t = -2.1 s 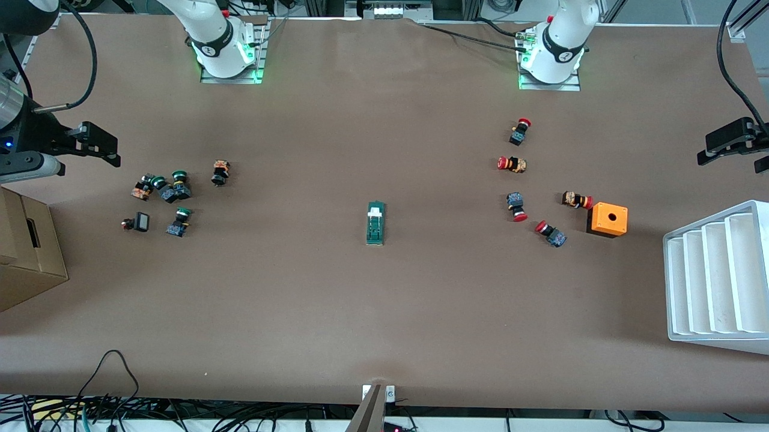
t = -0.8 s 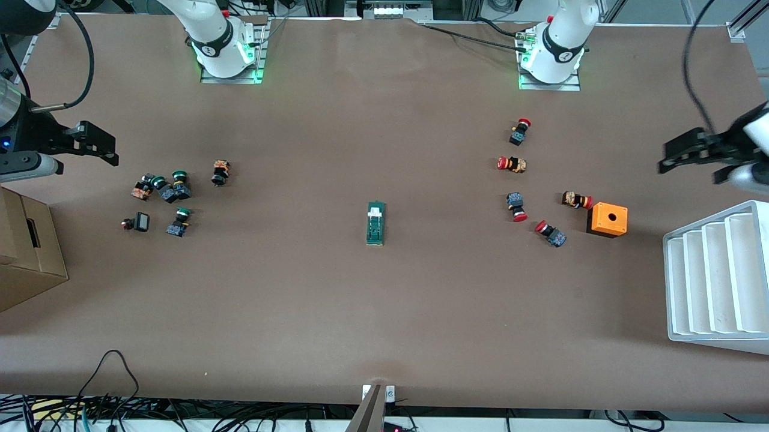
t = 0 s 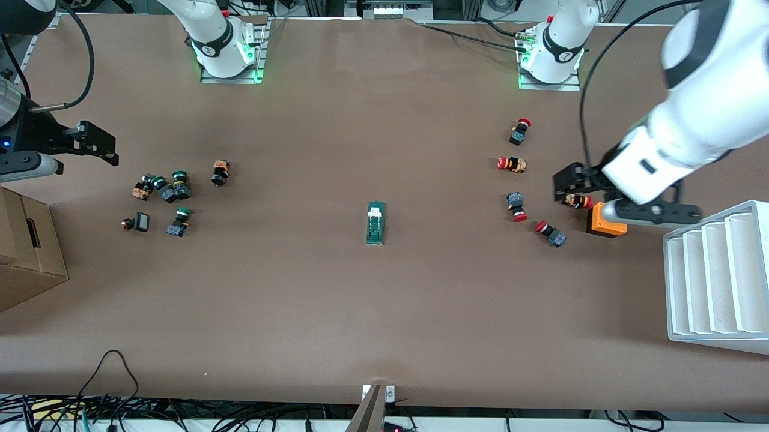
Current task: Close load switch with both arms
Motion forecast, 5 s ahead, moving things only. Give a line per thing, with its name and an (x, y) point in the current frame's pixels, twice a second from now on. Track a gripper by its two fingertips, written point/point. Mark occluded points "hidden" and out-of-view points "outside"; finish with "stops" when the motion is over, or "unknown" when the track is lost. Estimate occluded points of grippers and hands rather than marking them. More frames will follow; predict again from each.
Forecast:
robot's left gripper: (556, 197)/(604, 201) (500, 206)/(545, 206) (444, 217)/(485, 214) (416, 226)/(454, 224) (383, 215)/(419, 213) (364, 202)/(398, 200) (362, 199)/(395, 199) (363, 196)/(394, 197) (364, 198)/(394, 200) (363, 204)/(394, 206) (359, 206)/(390, 210)
robot's right gripper: (65, 170)/(115, 162) (65, 170)/(115, 162) (65, 170)/(115, 162) (65, 170)/(116, 162) (65, 171)/(115, 161) (61, 171)/(112, 161) (57, 176)/(107, 163) (68, 185)/(114, 168) (75, 194)/(121, 177) (103, 216)/(147, 204) (167, 239)/(204, 241)

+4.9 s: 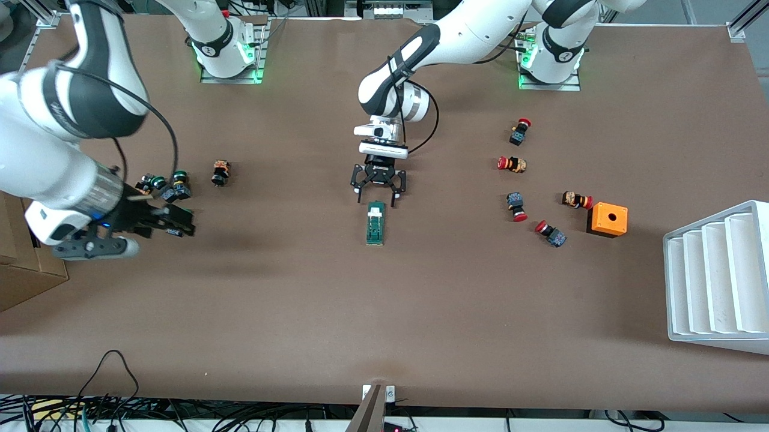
robot's right gripper: (151, 234)/(191, 232) (213, 248)/(245, 260) (271, 239)/(295, 261) (320, 220)/(337, 248) (362, 210)/(375, 238) (364, 199)/(373, 227) (373, 195)/(380, 217) (371, 200)/(377, 219) (375, 202)/(380, 219) (378, 204)/(382, 218) (378, 208)/(382, 218)

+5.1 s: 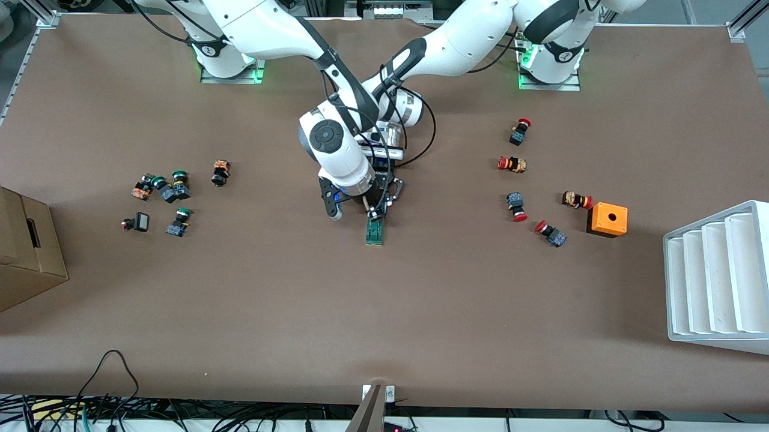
white load switch lever: (375, 211) (375, 212) (375, 212) (374, 215) (373, 218) (373, 221) (373, 225) (373, 230) (373, 234) stops
robot's right gripper: (378, 208)/(382, 218) (377, 209)/(381, 219) (378, 210)/(380, 217) (377, 210)/(379, 217) (372, 215)/(374, 222) (373, 217)/(375, 224) (372, 223)/(374, 229) (371, 227)/(372, 233) (370, 232)/(372, 240) stops

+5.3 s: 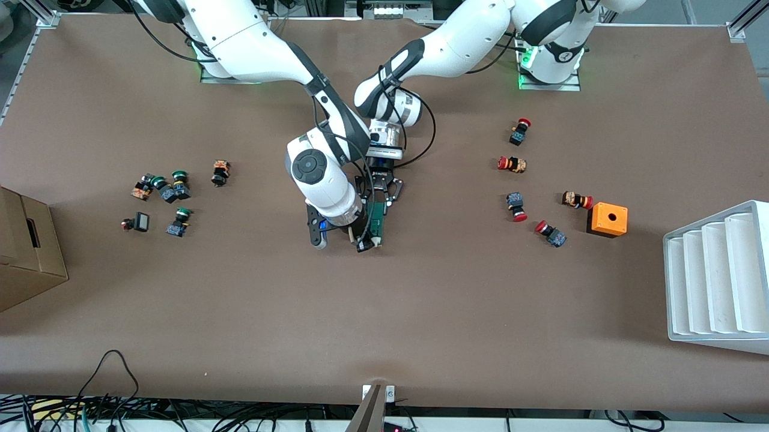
robot's left gripper: (367, 216)/(383, 218) (367, 216)/(383, 218) (367, 216)/(383, 218) (356, 218)/(384, 221) (353, 223)/(384, 226) (353, 225)/(384, 228) (354, 211)/(386, 216) (355, 183)/(390, 186) (359, 170)/(400, 170) (391, 162)/(437, 161) (488, 178)/(538, 181)
robot's right gripper: (369, 238)/(371, 246) (368, 236)/(370, 247) (333, 225)/(344, 256) (246, 216)/(270, 240) (142, 190)/(179, 199) (79, 184)/(126, 182) (72, 180)/(120, 179) (76, 179)/(124, 176) (77, 174)/(126, 169) stops

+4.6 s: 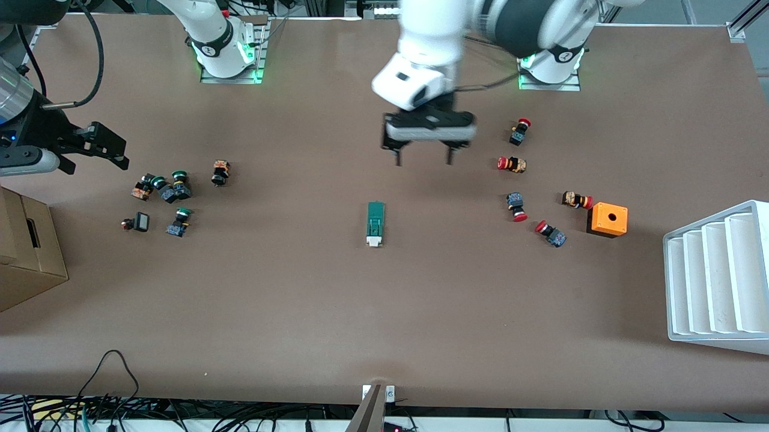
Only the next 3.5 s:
robot's left gripper: (400, 164)/(447, 163) (500, 178)/(550, 181) (577, 178)/(628, 179) (629, 174)/(680, 177) (699, 163)/(752, 169) (682, 157)/(736, 160) (680, 149)/(734, 148) (666, 147)/(718, 148)

